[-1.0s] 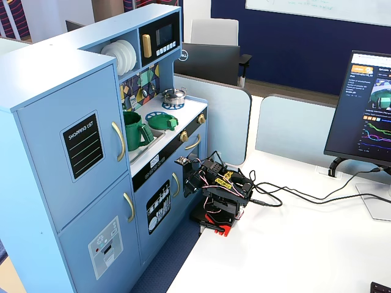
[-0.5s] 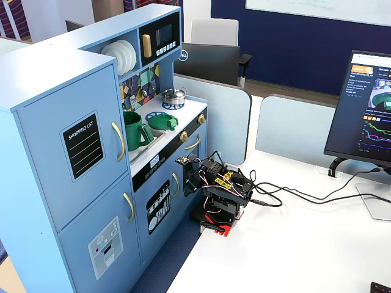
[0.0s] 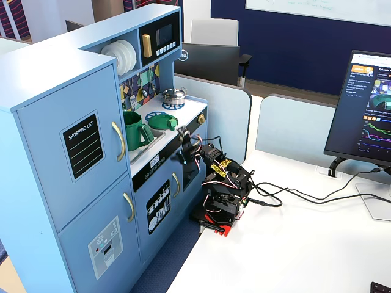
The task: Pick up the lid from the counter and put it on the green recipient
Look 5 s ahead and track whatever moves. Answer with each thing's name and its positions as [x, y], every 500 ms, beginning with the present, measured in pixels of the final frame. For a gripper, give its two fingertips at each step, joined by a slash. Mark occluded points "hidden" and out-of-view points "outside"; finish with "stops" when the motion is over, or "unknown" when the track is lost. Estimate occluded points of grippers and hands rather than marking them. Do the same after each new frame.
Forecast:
green lid: [162, 122] [162, 122] [162, 122] [162, 122] [162, 119] [154, 110] [137, 107] [129, 111] [129, 116] stops
black robot gripper: [170, 159]/[172, 157] [166, 128]/[170, 128] [165, 126]/[172, 124] [162, 125]/[170, 121] [166, 119]/[169, 118] [159, 110]/[163, 108] [144, 106]/[148, 104] [136, 109]/[140, 108] [134, 114]/[138, 112] [129, 115]/[141, 107] [165, 146]/[174, 142]

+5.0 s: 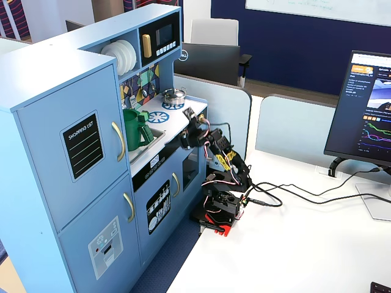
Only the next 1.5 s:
black robot gripper: [165, 146]/[174, 142] [185, 195]/[187, 193] [186, 199]/[187, 197] [186, 199]/[187, 197]

